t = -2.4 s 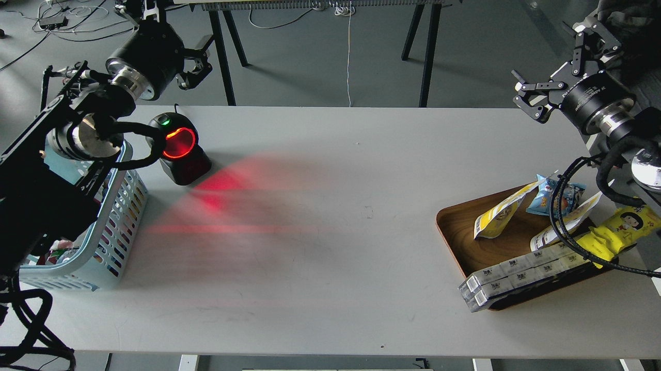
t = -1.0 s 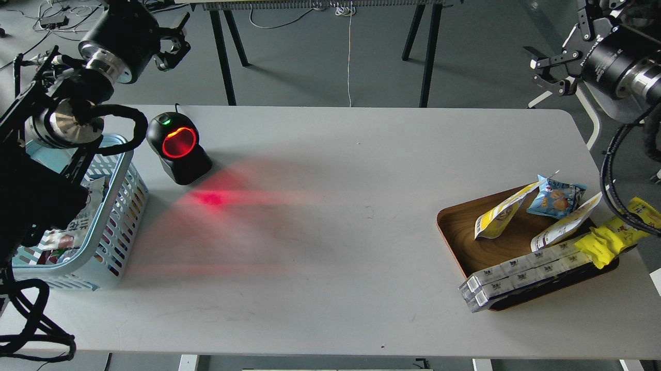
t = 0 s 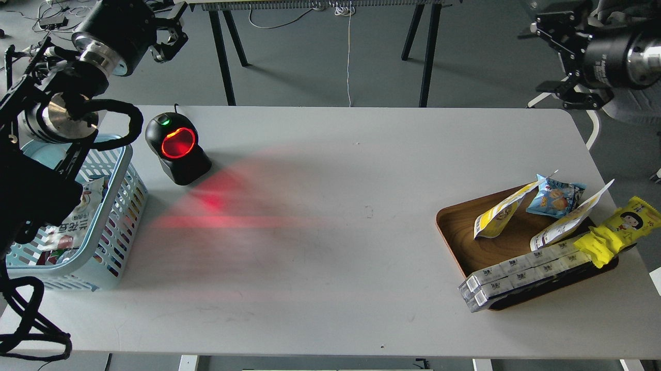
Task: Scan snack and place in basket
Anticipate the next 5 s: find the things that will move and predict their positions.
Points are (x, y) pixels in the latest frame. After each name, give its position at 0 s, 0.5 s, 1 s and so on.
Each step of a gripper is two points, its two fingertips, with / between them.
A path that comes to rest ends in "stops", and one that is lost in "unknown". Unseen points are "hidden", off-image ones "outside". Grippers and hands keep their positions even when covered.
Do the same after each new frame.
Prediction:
yellow and white snack pouch: (502, 213) (502, 213) (502, 213) (502, 213) (501, 215) (495, 196) (458, 122) (354, 126) (321, 174) (325, 175) (327, 176)
robot's left gripper: outside/(190, 13) outside/(195, 15) outside/(200, 17) outside/(201, 17) outside/(204, 17) outside/(207, 19) outside/(204, 17) outside/(204, 13) outside/(205, 8) outside/(204, 7) outside
robot's right gripper: (519, 33)/(536, 83) (529, 89)/(559, 137) (545, 149)/(574, 194) (518, 174)/(539, 206) (526, 197)/(526, 197) (521, 185)/(521, 185) (475, 82)/(475, 82) (358, 91)/(358, 92) (331, 143)/(331, 144) (330, 124)/(349, 166) (368, 51)/(378, 102)

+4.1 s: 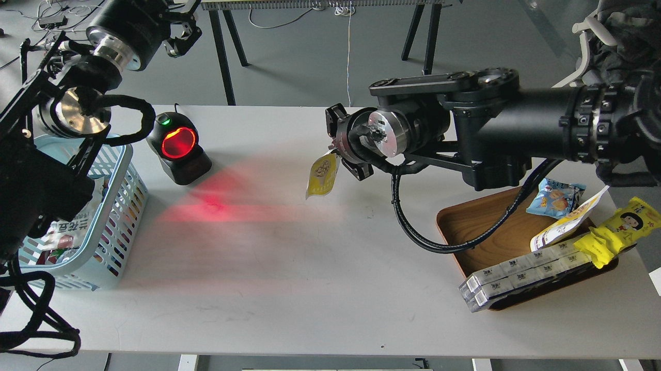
yellow and white snack pouch: (323, 174) (325, 175) (327, 176) (328, 177) (328, 177) (328, 177) (328, 177) (328, 177) (330, 177) (342, 174) (342, 112)
robot's left gripper: outside/(205, 8) outside/(201, 5) outside outside (204, 32)/(163, 31) (314, 151)/(279, 112) (354, 169)/(321, 134) (341, 166)/(322, 149) (324, 165)/(324, 165) (331, 165)/(331, 165) (337, 126)/(337, 126)
robot's right gripper: (335, 146)/(336, 150) (324, 121)/(342, 164) (409, 7)/(409, 63) outside outside/(594, 39) (632, 18)/(579, 55) (619, 12)/(568, 50) stops

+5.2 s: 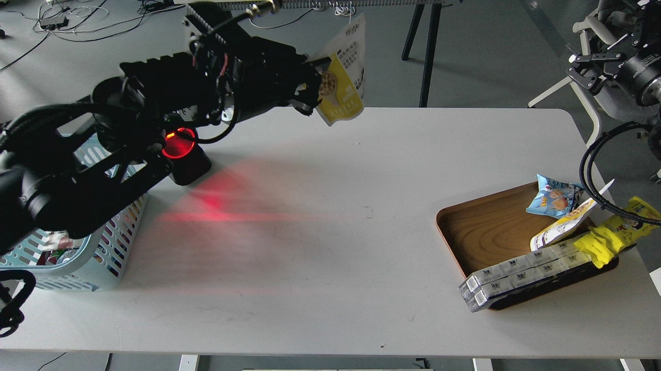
yellow and white snack pouch: (341, 74) (250, 81) (239, 134) (237, 150) (241, 158) (250, 156) (255, 148) (241, 146) (217, 147) (185, 117) (79, 84)
robot's left gripper: (324, 69)/(324, 69) (232, 63)/(232, 63) (218, 126)/(218, 126) (220, 139)/(220, 139) (226, 148)/(226, 148) (232, 139)/(232, 139) (244, 136)/(244, 136) (237, 128)/(237, 128) (203, 133)/(203, 133) (173, 112)/(173, 112) (62, 53)/(61, 53)
robot's right gripper: (620, 4)/(569, 44) outside/(567, 41) (605, 3)/(556, 45) (604, 6)/(556, 47) (603, 7)/(555, 48) (603, 9)/(556, 50) (603, 10)/(556, 51) (604, 12)/(557, 53) (602, 13)/(555, 54) (598, 14)/(552, 54) (597, 15)/(550, 55)

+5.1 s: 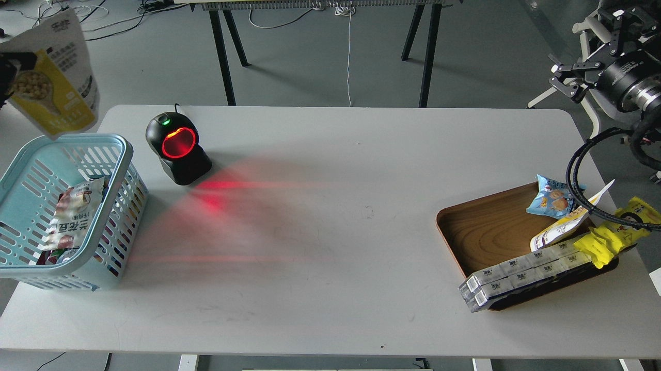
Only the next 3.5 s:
yellow and white snack pouch: (52, 77) (12, 160) (30, 191) (38, 214) (38, 222) stops
robot's left gripper: (27, 58)/(26, 57) outside (2, 180)/(2, 179) (28, 197)/(8, 190) (22, 139)/outside outside outside outside/(155, 17)
robot's right gripper: (596, 15)/(550, 55) (587, 17)/(542, 56) (578, 23)/(535, 62) (576, 23)/(534, 63) (572, 25)/(530, 64) (574, 13)/(530, 54) outside/(527, 40) (578, 11)/(527, 49)

